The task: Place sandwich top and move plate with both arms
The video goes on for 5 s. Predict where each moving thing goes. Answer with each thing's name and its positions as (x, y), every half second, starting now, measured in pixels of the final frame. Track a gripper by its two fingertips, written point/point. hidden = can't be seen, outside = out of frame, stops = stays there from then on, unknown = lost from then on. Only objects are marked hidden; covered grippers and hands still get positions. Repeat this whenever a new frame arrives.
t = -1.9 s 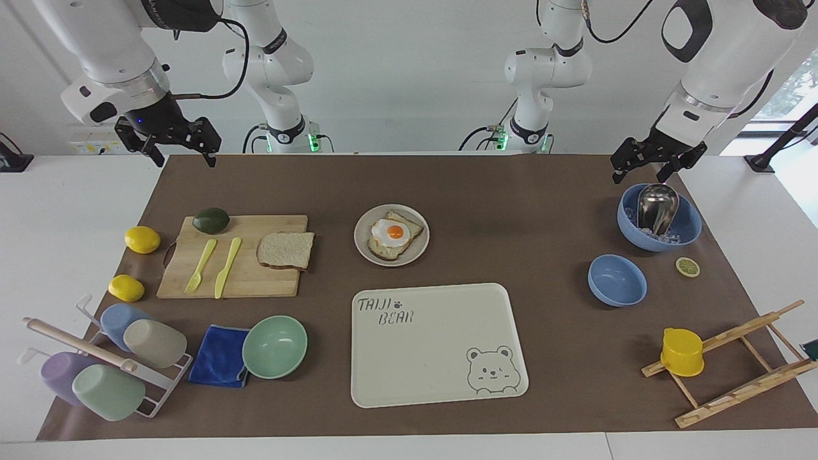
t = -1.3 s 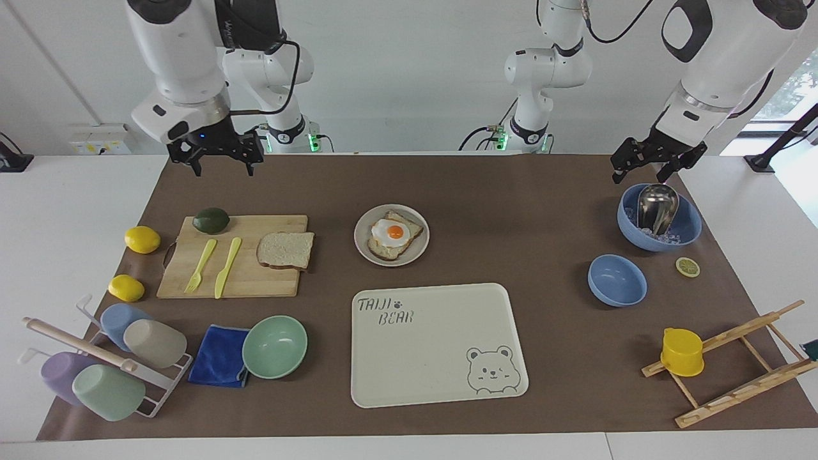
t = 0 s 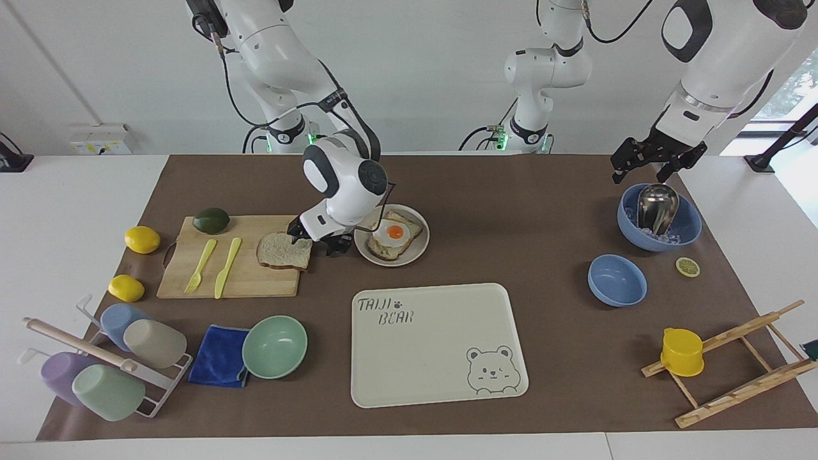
plain bread slice: (285, 249) (284, 249) (281, 249) (306, 245) (347, 234) (372, 229) (383, 228) (390, 227) stops
robot's left gripper: (618, 181)/(659, 180) (618, 181)/(659, 180) (618, 181)/(659, 180) (618, 181)/(659, 180) (618, 181)/(659, 180) (618, 181)/(659, 180) (618, 181)/(659, 180) (619, 181)/(659, 180) (618, 181)/(658, 180) (615, 182)/(655, 181) (567, 201)/(604, 200)
robot's right gripper: (294, 242)/(326, 253) (286, 243)/(317, 252) (288, 245)/(306, 249) (298, 242)/(303, 244) (359, 217)/(363, 217) (375, 218)/(378, 218) (387, 215)/(391, 216) (396, 217)/(399, 218) (398, 221)/(417, 222) (401, 217)/(433, 218) (296, 200)/(337, 202)

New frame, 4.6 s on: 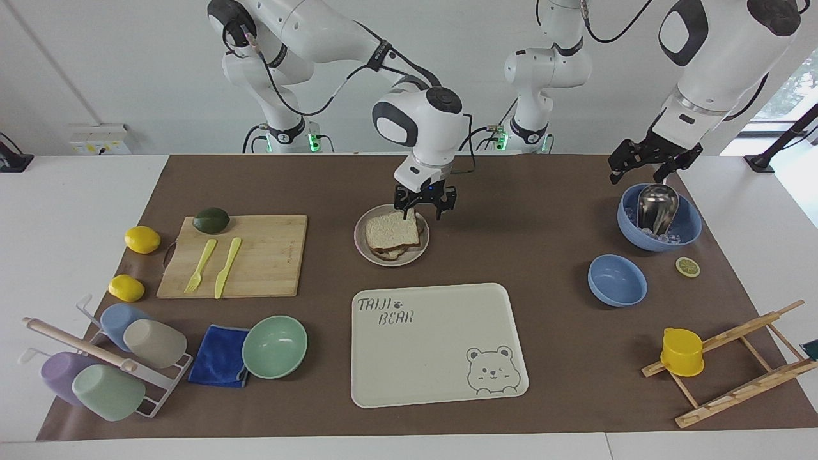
plain bread slice: (391, 230) (391, 230) (391, 230) (391, 230) (391, 230) (391, 230) (391, 230) (391, 231) (396, 242) (415, 263) (431, 331)
round white plate: (391, 235) (391, 235) (391, 235) (391, 235) (391, 235) (391, 235) (391, 235) (392, 236) (398, 245) (418, 264) (433, 326)
bread slice with fried egg: (395, 235) (395, 235) (395, 235) (395, 235) (395, 235) (395, 235) (395, 235) (395, 236) (400, 246) (419, 265) (433, 328)
robot's left gripper: (612, 186)/(652, 185) (539, 207)/(575, 206) (458, 235)/(491, 235) (437, 242)/(468, 242) (426, 237)/(456, 238) (424, 237)/(449, 237) (421, 236)/(433, 236) (424, 235)/(425, 235) (434, 240)/(436, 240) (465, 271)/(467, 270) (470, 314)/(472, 314)
robot's right gripper: (383, 214)/(418, 215) (265, 192)/(308, 196) (208, 185)/(252, 186) (195, 189)/(238, 191) (189, 183)/(232, 185) (181, 183)/(225, 184) (171, 182)/(214, 184) (163, 180)/(208, 181) stops

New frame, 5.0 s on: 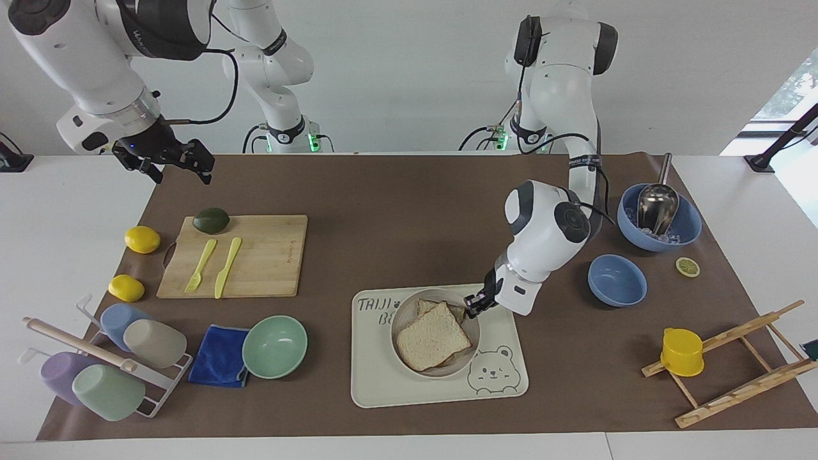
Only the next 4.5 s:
robot's left gripper: (470, 315)/(471, 315) (471, 321)/(478, 318) (487, 325)/(515, 314) (569, 289)/(599, 274) (606, 229)/(643, 220) (632, 153)/(671, 151) (603, 176)/(642, 175) (620, 179)/(661, 176) (614, 169)/(654, 167) (615, 169)/(655, 167)

